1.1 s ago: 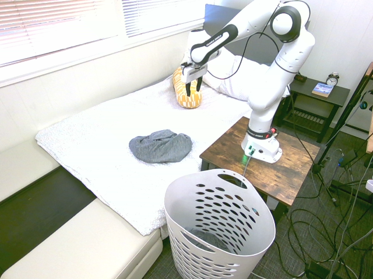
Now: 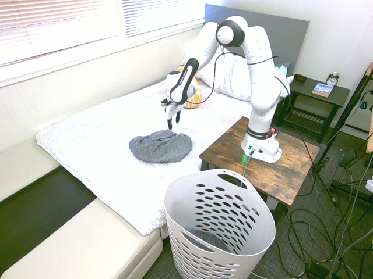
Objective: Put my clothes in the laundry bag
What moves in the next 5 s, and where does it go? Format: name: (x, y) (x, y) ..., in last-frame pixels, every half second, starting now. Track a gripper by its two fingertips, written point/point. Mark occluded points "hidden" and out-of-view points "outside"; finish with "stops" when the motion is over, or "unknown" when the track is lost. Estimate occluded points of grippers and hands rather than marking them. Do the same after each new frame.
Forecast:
gray garment: (161, 147) (161, 148) (161, 148) (161, 148) (161, 147) (157, 145) (154, 142) (152, 145) (161, 155) (206, 176) (228, 202)
robot gripper: (170, 129)/(177, 123) (172, 146)/(180, 140) (173, 149)/(179, 144) (173, 148)/(177, 145) (172, 146)/(174, 144) (164, 139)/(166, 137) (155, 132)/(157, 130) (149, 129)/(151, 127) (167, 124)/(168, 122) (228, 154)/(227, 151) (241, 192)/(237, 185)

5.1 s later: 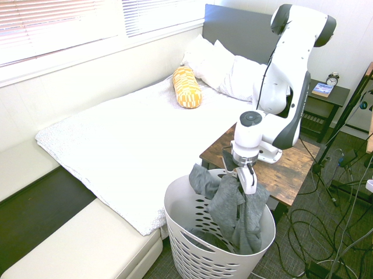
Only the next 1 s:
gray garment: (233, 209) (223, 227) (214, 242)
robot gripper: (243, 203)/(238, 195) (210, 179)/(208, 169) (181, 158)/(182, 148)

